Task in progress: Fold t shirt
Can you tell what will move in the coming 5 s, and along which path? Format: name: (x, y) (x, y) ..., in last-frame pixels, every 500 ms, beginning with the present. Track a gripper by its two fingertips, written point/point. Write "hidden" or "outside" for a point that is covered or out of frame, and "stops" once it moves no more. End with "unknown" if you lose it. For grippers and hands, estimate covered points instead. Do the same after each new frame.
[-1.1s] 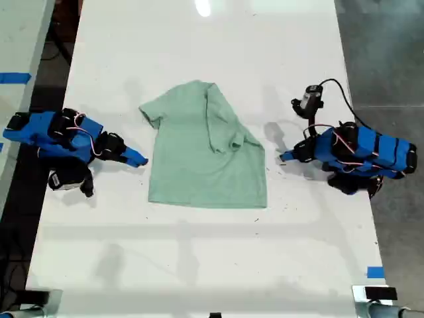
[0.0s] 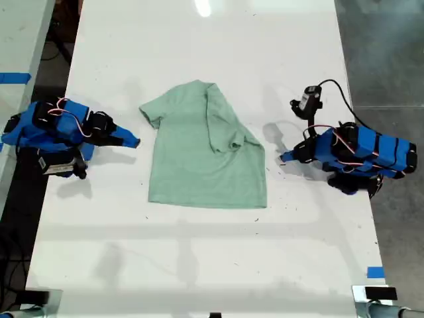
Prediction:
robot's left gripper: (140, 148)/(140, 148) (147, 100)/(155, 99) (138, 102)/(147, 100) (143, 113)/(147, 113) (158, 102)/(158, 102) (197, 123)/(197, 123) (198, 132)/(207, 132) (166, 83)/(166, 83) (141, 133)/(141, 133) (144, 155)/(144, 154) (143, 154)/(143, 154)

